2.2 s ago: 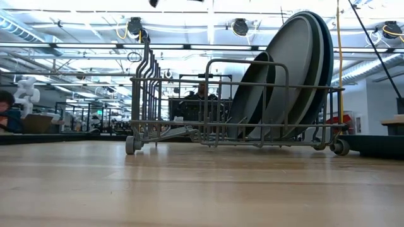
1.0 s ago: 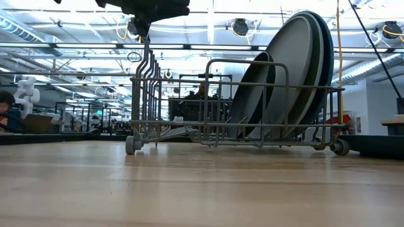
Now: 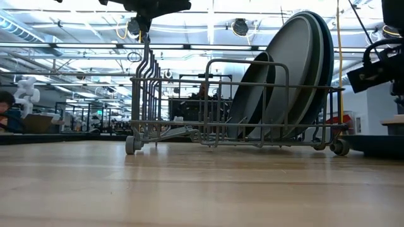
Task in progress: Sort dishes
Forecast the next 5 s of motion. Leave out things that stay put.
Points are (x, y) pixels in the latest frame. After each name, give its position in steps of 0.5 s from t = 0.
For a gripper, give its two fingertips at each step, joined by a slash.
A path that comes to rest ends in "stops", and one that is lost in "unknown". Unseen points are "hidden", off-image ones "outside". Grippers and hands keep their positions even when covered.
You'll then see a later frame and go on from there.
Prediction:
small teal plate: (384, 146) (387, 132) (381, 67) (335, 12) (263, 5) (241, 7) (226, 11) (209, 29) (203, 55) (206, 78) (208, 80)
robot's left gripper: (191, 5)/outside (191, 6)/outside (191, 6)/outside (192, 1)/outside outside outside outside outside (205, 5)/(205, 5) (208, 36)/(208, 36) (205, 33)/(205, 33)

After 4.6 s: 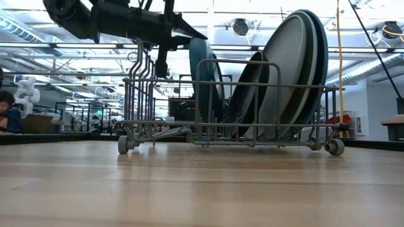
small teal plate: (207, 82) (208, 80) (211, 73) (218, 89) (210, 92) (217, 93) (224, 93) (228, 93) stops
robot's left gripper: (207, 39)/(207, 39) (203, 38)/(203, 38) (205, 31)/(205, 31) (214, 45)/(214, 45) (207, 50)/(207, 50) (213, 56)/(218, 42) (225, 26)/outside outside outside outside outside

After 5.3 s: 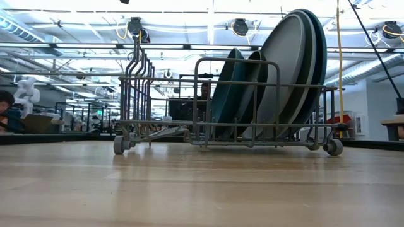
small orange plate: hidden hidden (268, 0) hidden hidden (176, 3) (179, 20) (182, 38) (184, 54) (186, 65) (180, 67)
robot's left gripper: outside outside outside outside outside outside outside (181, 6)/(182, 3) (191, 31)/(192, 29) (186, 37)/(187, 35) (182, 40)/(184, 38)

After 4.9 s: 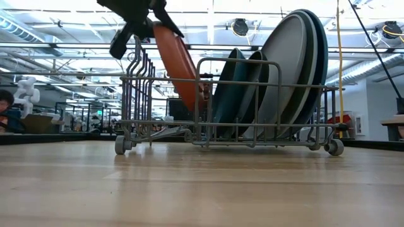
small teal plate: (229, 93) (229, 93) (231, 94) (232, 93) (231, 94) (231, 94) (237, 95) (242, 94) (249, 91) stops
small orange plate: (179, 67) (184, 67) (190, 73) (189, 75) (188, 78) (192, 83) (204, 91) (209, 92) (215, 90) (213, 89) (212, 88)
gray wire dish rack: (229, 107) (229, 107) (232, 107) (231, 107) (230, 108) (231, 108) (238, 108) (244, 107) (250, 105) stops
robot's left gripper: (182, 39)/(184, 36) (187, 38)/(188, 35) (190, 52)/(192, 49) (190, 53)/(192, 50) (186, 54)/(188, 52) (188, 64)/(190, 61) (196, 58)/(204, 47) (207, 54)/(217, 42) (208, 52)/(220, 37) (207, 54)/(220, 38) (207, 54)/(218, 42)

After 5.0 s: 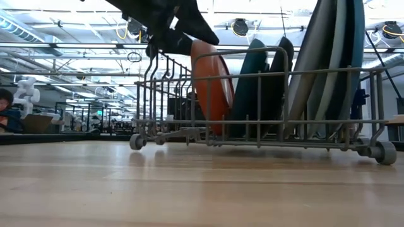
small teal plate: (249, 89) (229, 88) (225, 88) (235, 85) (226, 88) (238, 89) (239, 89) (240, 89) (239, 85) (229, 89) (234, 91)
small orange plate: (212, 88) (194, 90) (192, 92) (194, 84) (193, 91) (205, 89) (207, 89) (210, 88) (210, 82) (200, 87) (203, 90)
gray wire dish rack: (252, 104) (234, 104) (227, 105) (240, 102) (228, 105) (241, 105) (243, 105) (244, 105) (243, 98) (231, 102) (234, 106)
robot's left gripper: (207, 54)/(218, 42) (189, 69)/(196, 69) (184, 76)/(194, 72) (187, 70)/(189, 71) (182, 74)/(197, 63) (192, 67)/(205, 53) (192, 69)/(209, 52) (199, 60)/(211, 49) (199, 47)/(212, 37) (182, 48)/(196, 42) (188, 57)/(210, 30)

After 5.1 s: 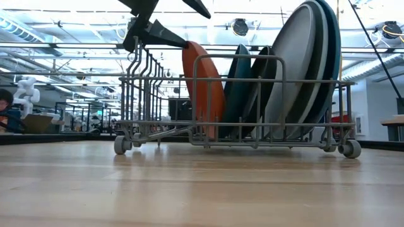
small teal plate: (235, 91) (238, 90) (244, 89) (247, 89) stops
small orange plate: (204, 90) (205, 89) (200, 91) (197, 93) stops
gray wire dish rack: (235, 106) (238, 105) (249, 103) stops
robot's left gripper: (188, 57)/(209, 31) (194, 46)/(214, 16) (209, 5)/outside outside outside outside outside outside outside outside outside
robot's right gripper: outside outside outside outside outside outside (174, 11)/(186, 10) outside outside outside outside

